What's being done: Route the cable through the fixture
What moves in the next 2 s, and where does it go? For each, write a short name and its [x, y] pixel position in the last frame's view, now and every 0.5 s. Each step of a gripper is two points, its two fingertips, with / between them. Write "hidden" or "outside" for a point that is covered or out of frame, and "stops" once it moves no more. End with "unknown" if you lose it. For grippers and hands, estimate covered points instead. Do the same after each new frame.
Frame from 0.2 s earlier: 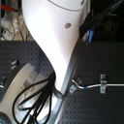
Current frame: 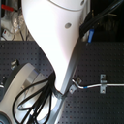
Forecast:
white cable: [61, 80] [61, 80] [62, 79] [61, 79] [61, 77]
robot's right gripper: [32, 57]/[32, 56] [34, 58]/[34, 56] [39, 60]/[40, 59] [36, 57]/[36, 56] [35, 54]/[36, 54]

